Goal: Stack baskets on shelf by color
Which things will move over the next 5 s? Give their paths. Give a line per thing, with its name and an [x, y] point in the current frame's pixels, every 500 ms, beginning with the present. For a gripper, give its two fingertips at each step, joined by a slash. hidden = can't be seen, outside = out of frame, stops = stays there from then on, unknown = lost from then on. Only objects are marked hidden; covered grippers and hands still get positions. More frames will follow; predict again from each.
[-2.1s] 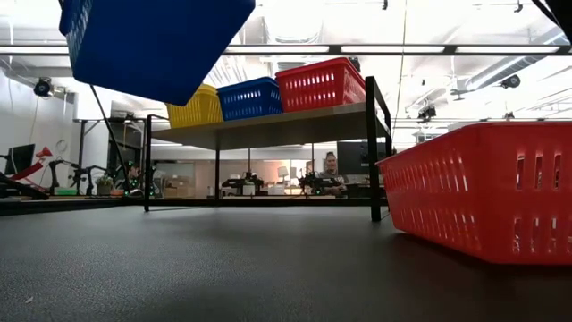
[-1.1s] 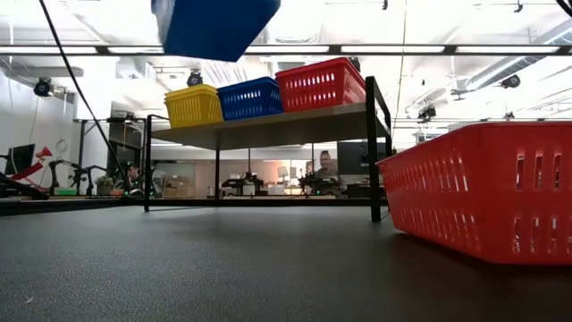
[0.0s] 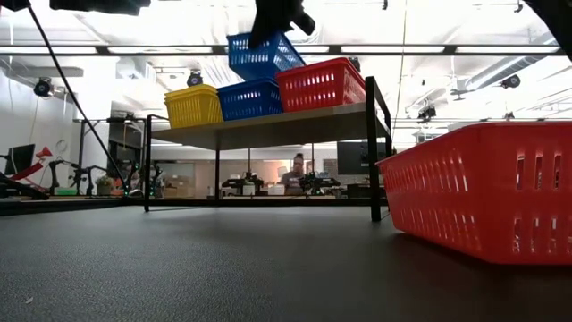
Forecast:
blue plastic basket: [265, 59] [261, 72] [258, 76] [256, 83] [254, 87] [253, 90] stops
right gripper: [250, 47]/[255, 46] [250, 65]/[255, 63] [247, 66]/[252, 64] [244, 67]/[251, 66] [242, 69]/[249, 68] [240, 71]/[247, 69] [239, 59]/[245, 58] outside outside outside [570, 148]/[563, 143]

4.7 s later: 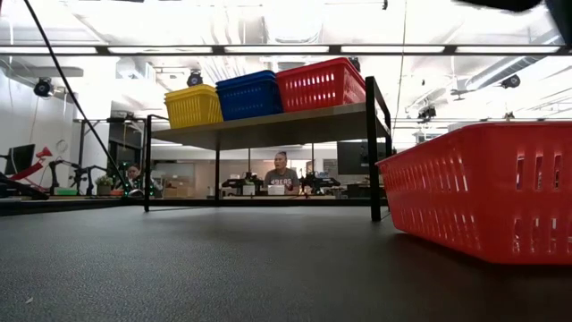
red plastic basket: [493, 191] [493, 191] [433, 128] [372, 66] [312, 3] [324, 28] [327, 47] [323, 61] [320, 76] stops
right gripper: outside [570, 148]/[563, 143] outside outside outside [319, 10]/[323, 11] [315, 21]/[319, 21] [311, 27]/[316, 28] [307, 24]/[316, 27] [267, 38]/[273, 40] [265, 60]/[270, 62]

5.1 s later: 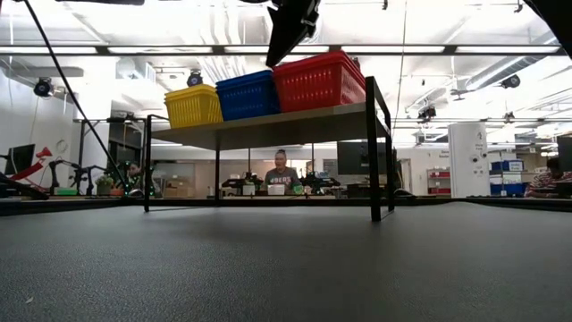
left gripper: outside outside outside outside [122, 26]/[122, 48] [120, 47]/[118, 70] [104, 38]/[104, 61] [107, 46]/[106, 70] stops
right gripper: [267, 65]/[272, 66] [267, 56]/[272, 56] [263, 26]/[267, 29] [282, 19]/[285, 24] [329, 31]/[331, 36] [384, 44]/[385, 49] [422, 42]/[424, 47] [449, 38]/[450, 43] [458, 49]/[459, 54] [452, 51]/[453, 56] [447, 58]/[447, 63]

